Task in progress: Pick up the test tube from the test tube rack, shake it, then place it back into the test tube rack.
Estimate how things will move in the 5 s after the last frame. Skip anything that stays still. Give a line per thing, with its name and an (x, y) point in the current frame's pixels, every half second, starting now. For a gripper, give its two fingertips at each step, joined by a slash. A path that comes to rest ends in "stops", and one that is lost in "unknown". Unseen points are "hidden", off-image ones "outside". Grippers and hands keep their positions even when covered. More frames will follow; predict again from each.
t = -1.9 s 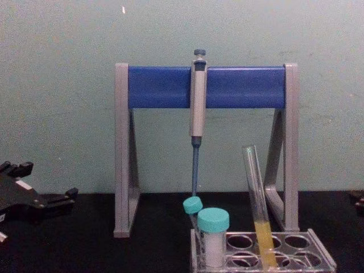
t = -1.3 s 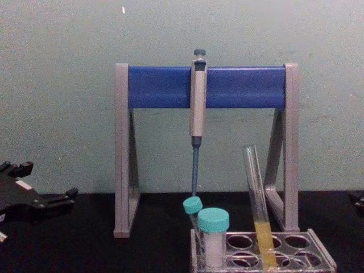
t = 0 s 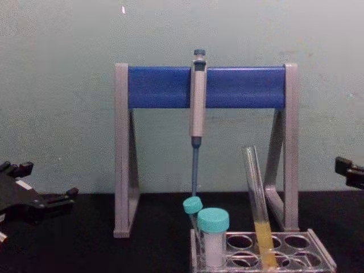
glass test tube with yellow liquid: (260, 214) (260, 214) (260, 214) (260, 214) (260, 214) (260, 214) (262, 214) (264, 213) (268, 195) (272, 161) (276, 124)
robot's right gripper: (340, 162)/outside (286, 177)/(321, 154) (245, 186)/(277, 166) (236, 189)/(268, 169) (234, 189)/(267, 169) (236, 187)/(265, 170) (244, 183)/(258, 174) (248, 181)/(256, 176) (253, 165)/(261, 161) (264, 111)/(272, 108) (270, 81)/(279, 78)

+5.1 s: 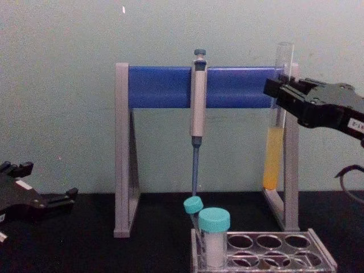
glass test tube with yellow liquid: (277, 117) (272, 129) (305, 149) (317, 149) (298, 140) (310, 145) (311, 143) (305, 136) (301, 146) (297, 156) (329, 156)
robot's right gripper: (269, 83)/(278, 79) (262, 93)/(270, 89) (296, 109)/(303, 105) (309, 118)/(317, 112) (268, 100)/(276, 96) (283, 95)/(289, 93) (326, 106)/(332, 102) (290, 102)/(298, 98) (258, 91)/(264, 88) (281, 110)/(285, 107) (320, 119)/(326, 114)

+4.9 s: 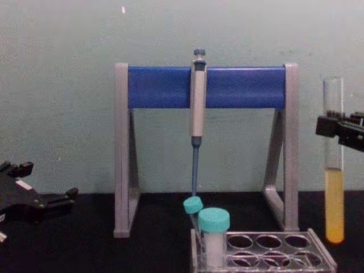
glass test tube with yellow liquid: (334, 160) (311, 136) (275, 121) (278, 136) (280, 152) (276, 166) (269, 180) (266, 199) (264, 208) (263, 212) (263, 212)
robot's right gripper: (320, 122)/(326, 117) (295, 103)/(303, 98) (267, 83)/(273, 81) (285, 104)/(290, 100) (278, 117)/(284, 113) (267, 129)/(273, 125) (259, 146)/(265, 142) (254, 166)/(260, 161) (252, 176)/(258, 171) (250, 180)/(256, 175) (250, 180)/(256, 175)

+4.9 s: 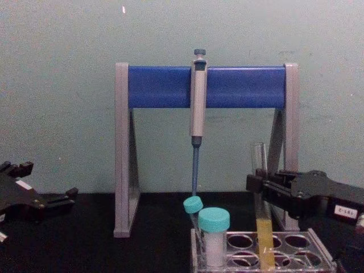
robot's right gripper: (250, 180)/(256, 175) (244, 182)/(259, 170) (240, 187)/(265, 167) (255, 141)/(285, 122) (315, 128)/(360, 113) (331, 195)/outside (330, 194)/outside stops

